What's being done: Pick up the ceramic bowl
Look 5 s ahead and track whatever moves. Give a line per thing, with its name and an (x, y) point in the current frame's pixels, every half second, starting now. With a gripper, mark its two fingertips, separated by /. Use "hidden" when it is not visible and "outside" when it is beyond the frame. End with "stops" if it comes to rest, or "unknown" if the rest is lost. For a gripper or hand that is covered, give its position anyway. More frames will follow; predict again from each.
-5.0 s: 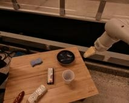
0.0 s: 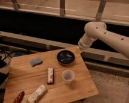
robot's right gripper: (76, 54)/(78, 53) (74, 53)/(83, 50) (71, 56)/(82, 56) (71, 58)/(76, 58) (72, 58)/(74, 58) (73, 56)/(74, 56) (70, 57)/(77, 56) (68, 58)/(78, 56) (67, 59)/(78, 57) (68, 60)/(77, 59) (68, 61)/(76, 61)

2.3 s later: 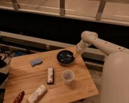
black ceramic bowl: (66, 58) (66, 58) (66, 58) (66, 58) (66, 58) (66, 58) (65, 58) (65, 62) stops
robot's right gripper: (73, 57)/(74, 57) (71, 56)/(76, 56) (68, 57)/(78, 56) (67, 58)/(77, 57) (67, 59)/(77, 58) (67, 61)/(77, 60) (69, 61)/(74, 61) (72, 60)/(72, 60) (72, 58)/(73, 58) (72, 57)/(73, 57) (73, 56)/(73, 56)

